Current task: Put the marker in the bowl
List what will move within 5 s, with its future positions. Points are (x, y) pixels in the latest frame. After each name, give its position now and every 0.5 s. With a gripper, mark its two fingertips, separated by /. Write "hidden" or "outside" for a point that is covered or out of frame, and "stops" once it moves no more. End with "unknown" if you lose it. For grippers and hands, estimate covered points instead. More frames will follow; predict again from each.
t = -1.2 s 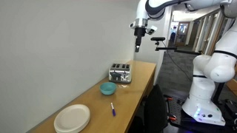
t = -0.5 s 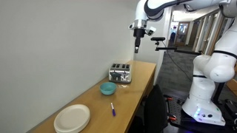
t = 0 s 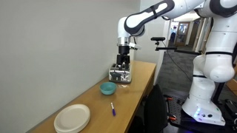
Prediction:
gripper: (126, 70)/(121, 70) (122, 81)/(114, 83) (116, 92)/(107, 95) (114, 100)/(103, 103) (117, 106)/(107, 108) (120, 109)/(111, 111) (116, 111)/(113, 112) (113, 109)/(112, 109) (115, 107)/(108, 109) (116, 105)/(107, 108) (114, 107)/(110, 108)

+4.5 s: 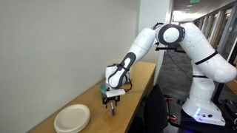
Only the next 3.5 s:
blue-capped white marker: (113, 109) (113, 109) (112, 104) (112, 96) (111, 88) (110, 88) (108, 88) (107, 89)
gripper: (116, 106)/(107, 108) (114, 107)/(110, 108) (111, 107)/(110, 107) (109, 98)/(107, 98) (111, 87)/(110, 87) (110, 83)/(108, 83) (108, 82)/(106, 83) (108, 79)/(101, 81)

